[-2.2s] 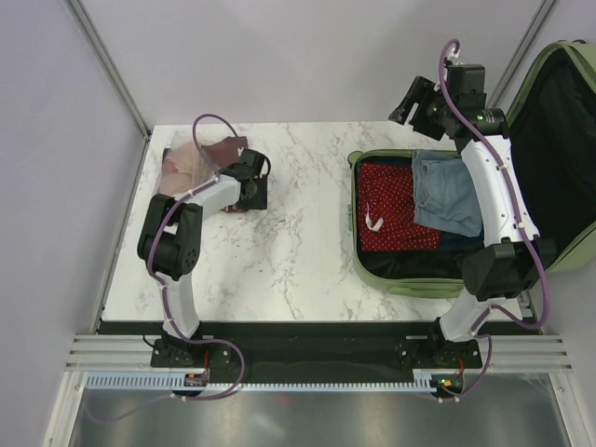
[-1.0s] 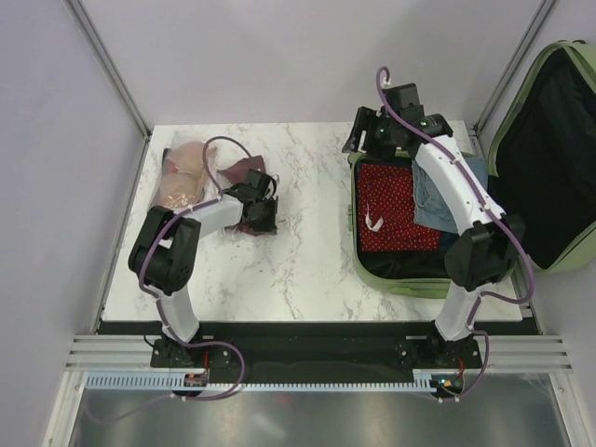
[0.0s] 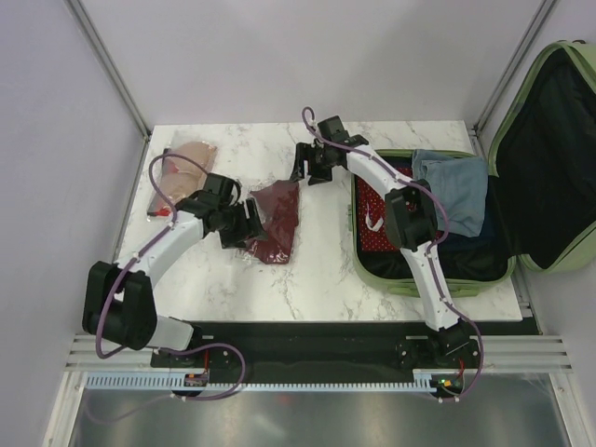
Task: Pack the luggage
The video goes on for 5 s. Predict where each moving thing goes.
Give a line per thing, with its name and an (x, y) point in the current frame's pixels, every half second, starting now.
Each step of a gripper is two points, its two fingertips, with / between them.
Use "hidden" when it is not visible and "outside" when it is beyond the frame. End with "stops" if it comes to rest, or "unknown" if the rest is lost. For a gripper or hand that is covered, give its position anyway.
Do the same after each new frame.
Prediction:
maroon bra in clear bag: (272, 222) (271, 219) (270, 216) (269, 215) (270, 215) (270, 216) (269, 219) (270, 220) (313, 217) (363, 214) (387, 218)
robot's left gripper: (247, 245)/(267, 238) (241, 254)/(259, 244) (232, 225)/(250, 216) (227, 206)/(246, 199) (215, 207)/(233, 200) (217, 215)/(234, 209) (217, 215)/(234, 209) (219, 213)/(238, 206) (216, 208)/(235, 200) (218, 193)/(236, 184) (223, 197)/(240, 188)
robot's right gripper: (291, 181)/(309, 183) (289, 191)/(297, 191) (308, 216)/(308, 216) (293, 206)/(311, 205) (299, 182)/(316, 182) (301, 198)/(317, 198) (302, 210)/(315, 211) (310, 214)/(310, 214) (344, 188)/(344, 188) (411, 190)/(411, 190) (449, 224)/(449, 224)

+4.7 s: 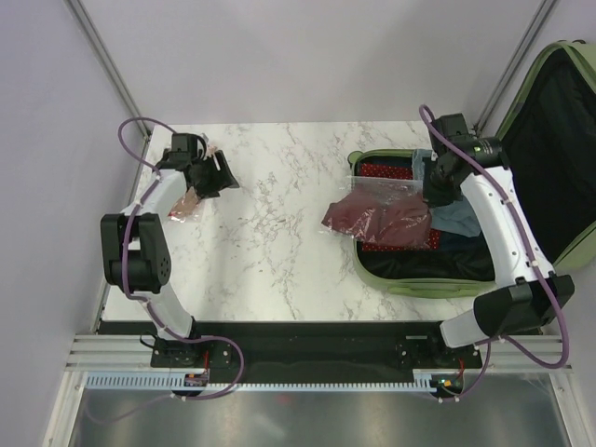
maroon bra in clear bag: (380, 213) (391, 221) (402, 229) (412, 237) (423, 245) (422, 247) stops
robot's left gripper: (219, 194)/(237, 185) (225, 198)/(242, 190) (228, 204)/(245, 196) (228, 204)/(245, 196) (228, 205)/(245, 197) (228, 212)/(245, 204) (227, 205)/(245, 197) (204, 182)/(223, 173) (167, 201)/(189, 193) (150, 187)/(170, 177) (162, 183)/(181, 173)
robot's right gripper: (431, 205)/(431, 205) (462, 221)/(462, 221) (473, 234)/(473, 234) (465, 228)/(490, 221) (415, 216)/(444, 217) (389, 257)/(415, 261) (379, 211)/(409, 216) (370, 176)/(399, 184) (350, 169)/(377, 177) (347, 167)/(373, 176) (340, 170)/(366, 178)

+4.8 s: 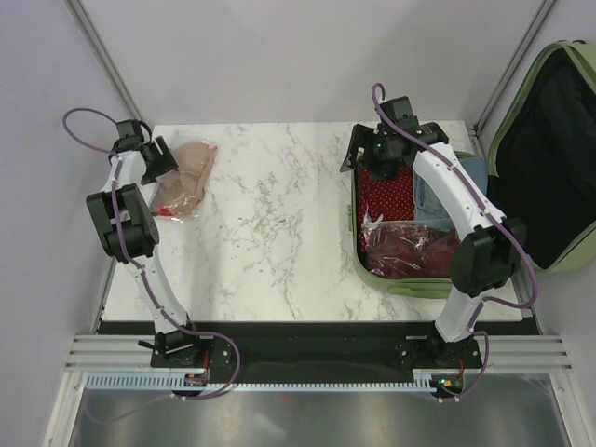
beige bra in clear bag: (183, 179) (202, 180) (259, 196) (270, 203) (278, 209) (276, 212) (276, 210) (274, 222) (283, 231) (301, 233) (320, 235)
red bra in clear bag: (179, 182) (196, 182) (254, 194) (266, 201) (274, 207) (272, 208) (272, 204) (276, 207) stops
robot's left gripper: (157, 179)/(176, 169) (183, 188)/(200, 180) (240, 196)/(257, 194) (254, 197)/(272, 196) (247, 191)/(267, 186) (238, 215)/(258, 208) (235, 210)/(256, 202) (229, 200)/(249, 192) (226, 201)/(246, 192) (228, 201)/(248, 193) (231, 204)/(250, 195)
robot's right gripper: (343, 169)/(368, 177) (333, 174)/(359, 181) (331, 180)/(357, 187) (313, 175)/(336, 176) (305, 172)/(326, 171) (302, 180)/(312, 179) (305, 178)/(306, 178) (306, 185)/(311, 184) (311, 197)/(311, 197) (349, 186)/(349, 186) (420, 205)/(420, 205)

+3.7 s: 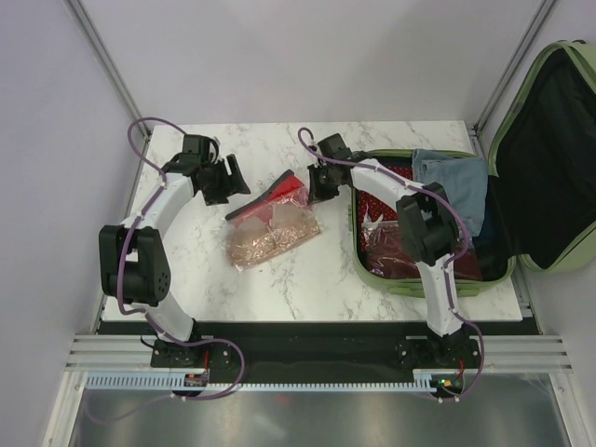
beige bra in clear bag: (273, 230) (291, 232) (310, 234) (328, 236) (346, 238) (365, 240) (383, 242) (402, 244) (420, 246) (427, 247) (427, 247)
robot's left gripper: (228, 200)/(248, 191) (226, 201)/(246, 192) (230, 202)/(249, 193) (232, 208)/(251, 199) (232, 206)/(251, 197) (232, 206)/(251, 198) (232, 206)/(251, 198) (232, 209)/(251, 200) (231, 216)/(250, 208) (225, 229)/(245, 218) (229, 228)/(246, 216)
robot's right gripper: (310, 202)/(310, 202) (321, 183)/(321, 183) (382, 202)/(382, 202) (444, 211)/(444, 211) (477, 222)/(477, 222) (481, 228)/(500, 225) (438, 196)/(464, 200) (384, 228)/(406, 230) (379, 215)/(402, 217) (354, 179)/(377, 180) (343, 179)/(366, 179)

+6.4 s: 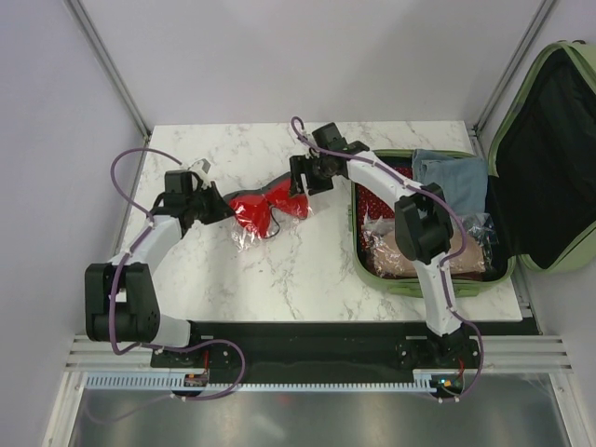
red bra in clear bag: (269, 209) (266, 213) (270, 213) (287, 203) (316, 193) (389, 191) (416, 202) stops
robot's left gripper: (234, 212)/(234, 212) (230, 217)/(230, 217) (232, 222)/(232, 222) (222, 220)/(237, 216) (224, 221)/(239, 215) (229, 217)/(243, 210) (231, 216)/(244, 210) (231, 216)/(244, 210) (236, 213)/(250, 207) (261, 198)/(275, 195) (266, 203)/(280, 200)
robot's right gripper: (291, 195)/(309, 193) (289, 198)/(310, 193) (291, 203)/(299, 200) (300, 196)/(301, 196) (345, 176)/(345, 176) (423, 178)/(423, 178) (456, 198)/(457, 198) (446, 189)/(477, 193) (471, 137)/(507, 146) (574, 154)/outside (584, 170)/outside

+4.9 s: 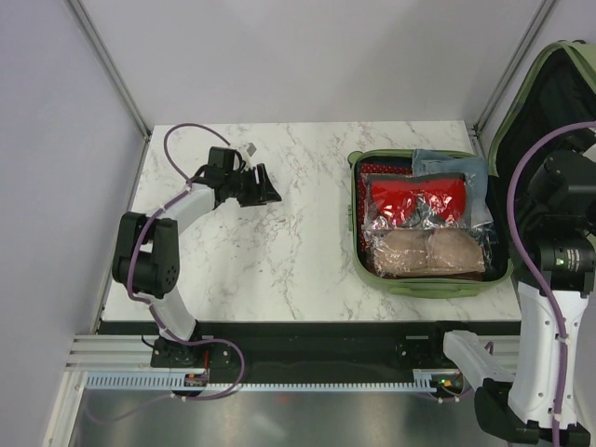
robot's left gripper: (266, 202)/(280, 199) (265, 207)/(279, 204) (265, 211)/(279, 208) (265, 211)/(279, 208) (265, 211)/(279, 208) (263, 218)/(277, 214) (261, 218)/(276, 215) (264, 213)/(278, 209) (273, 204)/(287, 201) (273, 208)/(287, 206) (273, 208)/(287, 205)
robot's right gripper: (582, 172)/outside outside outside outside outside (570, 205)/(570, 205) (504, 188)/(504, 188) (499, 174)/(503, 176) (487, 85)/(514, 93) (544, 82)/(582, 88) outside

